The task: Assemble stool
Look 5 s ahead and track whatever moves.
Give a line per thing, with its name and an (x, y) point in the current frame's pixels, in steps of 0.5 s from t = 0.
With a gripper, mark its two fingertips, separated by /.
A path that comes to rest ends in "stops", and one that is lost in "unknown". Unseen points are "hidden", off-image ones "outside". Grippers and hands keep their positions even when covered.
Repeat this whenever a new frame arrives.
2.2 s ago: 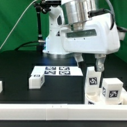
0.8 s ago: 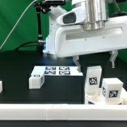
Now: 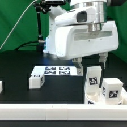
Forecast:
white stool leg with tags: (93, 81) (93, 81) (93, 81) (92, 82) (91, 82) (90, 82) (90, 83) (90, 83) (91, 83) (90, 82) (90, 82)
round white stool seat: (104, 99) (104, 99) (103, 99) (102, 99) (101, 99) (100, 99) (101, 99) (103, 99) (104, 99) stops
gripper: (83, 74)/(100, 69) (87, 74)/(91, 69) (89, 78)/(89, 72) (89, 77)/(89, 74) (87, 76)/(91, 74) (83, 77)/(93, 74) (82, 76)/(94, 75) (83, 76)/(96, 75) (87, 75)/(99, 76) (89, 75)/(97, 77) (93, 75)/(95, 78)

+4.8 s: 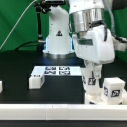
gripper: (92, 75)/(96, 78) (93, 76)/(93, 78) (93, 76)/(91, 79) (97, 71)/(91, 76) (95, 67)/(96, 70) (91, 64)/(108, 65) (89, 65)/(111, 64) (89, 66)/(115, 63) (89, 68)/(111, 63) (88, 72)/(102, 66) (85, 74)/(97, 69)

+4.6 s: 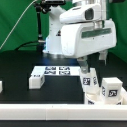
white stool leg with tags: (89, 82) (89, 82) (89, 82) (90, 82) (91, 82) (92, 82) (93, 82) (93, 82) (95, 83) (96, 83) (97, 84)
white stool leg with tags: (111, 92) (111, 92) (110, 92) (110, 92) (110, 92) (109, 92) (109, 92) (109, 91) (107, 92) (105, 92) (103, 92)
gripper: (88, 72)/(101, 67) (84, 75)/(97, 70) (85, 75)/(94, 72) (86, 75)/(94, 72) (85, 74)/(97, 73) (86, 74)/(98, 73) (87, 73)/(98, 74) (88, 73)/(97, 74) (93, 73)/(97, 75) (96, 73)/(96, 76) (97, 73)/(95, 76)

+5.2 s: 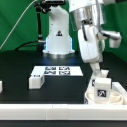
white stool leg with tags: (97, 84) (97, 84) (97, 84) (97, 84) (97, 84) (97, 84) (97, 84) (97, 84) (96, 84) (96, 84) (93, 84)
gripper: (99, 70)/(98, 75) (99, 66)/(105, 70) (96, 67)/(115, 69) (94, 68)/(117, 67) (92, 70)/(117, 67) (88, 72)/(110, 68) (91, 74)/(107, 69) (94, 78)/(101, 72) (92, 78)/(98, 74) (92, 77)/(98, 74) (86, 77)/(97, 76)

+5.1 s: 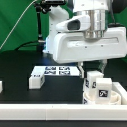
white stool leg with tags: (93, 85) (93, 85) (91, 84) (90, 84) (90, 83) (91, 83) (93, 82) (95, 81) (95, 82) stops
white stool leg with tags: (104, 92) (105, 92) (105, 92) (104, 92) (103, 91) (101, 91) (98, 91) (96, 90) stops
gripper: (86, 77)/(97, 76) (87, 77)/(100, 76) (87, 76)/(99, 77) (90, 75)/(99, 77) (93, 75)/(97, 77) (96, 75)/(97, 77) (100, 74)/(94, 78) (103, 74)/(96, 78) (105, 73)/(96, 77) (105, 68)/(99, 73) (99, 67)/(108, 70)

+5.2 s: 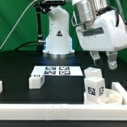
white stool leg with tags: (94, 82) (94, 82) (94, 82) (94, 82) (94, 82) (94, 82) (94, 82) (91, 82) (93, 82) (99, 82) (99, 82)
white stool leg with tags: (95, 90) (95, 90) (95, 90) (95, 90) (95, 90) (95, 90) (95, 90) (93, 90) (89, 90) (87, 88) (86, 88)
round white stool seat: (103, 99) (103, 99) (103, 99) (103, 99) (103, 99) (103, 99) (103, 99) (99, 99) (99, 99) (100, 99) (100, 99)
gripper: (100, 66)/(112, 68) (95, 67)/(115, 66) (92, 68)/(117, 65) (90, 70)/(114, 66) (88, 72)/(108, 67) (87, 76)/(104, 71) (87, 77)/(104, 73) (89, 76)/(98, 74) (88, 76)/(99, 75) (93, 75)/(105, 74) (91, 74)/(109, 74)

